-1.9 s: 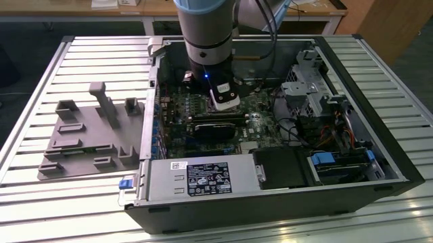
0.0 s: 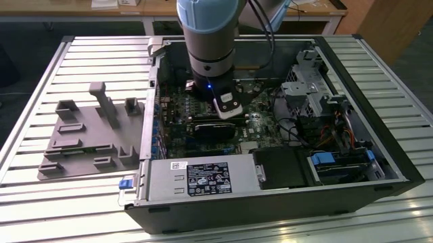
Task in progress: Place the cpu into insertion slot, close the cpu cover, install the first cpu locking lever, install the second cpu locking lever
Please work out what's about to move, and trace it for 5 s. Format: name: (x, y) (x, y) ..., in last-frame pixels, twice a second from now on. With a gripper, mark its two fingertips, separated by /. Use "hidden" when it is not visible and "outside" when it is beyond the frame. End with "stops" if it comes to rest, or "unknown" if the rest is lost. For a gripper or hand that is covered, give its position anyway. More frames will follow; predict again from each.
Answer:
gripper: (215, 110)/(215, 110) (213, 112)/(213, 112) (213, 112)/(213, 112) (213, 112)/(213, 112) (212, 113)/(212, 113) (211, 114)/(211, 114) (209, 115)/(209, 115) stops

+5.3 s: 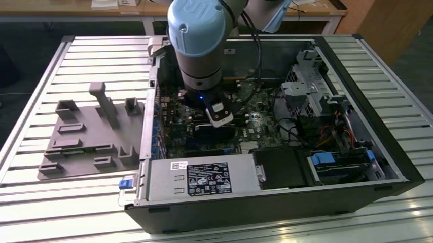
gripper: (207, 114)/(206, 114) (206, 114)/(206, 114) (205, 114)/(205, 114) (205, 113)/(205, 113) (205, 111)/(205, 111) (206, 109)/(206, 109) (208, 110)/(208, 110) (214, 110)/(214, 110) (220, 110)/(220, 110) (224, 109)/(223, 109) (224, 107)/(224, 107)

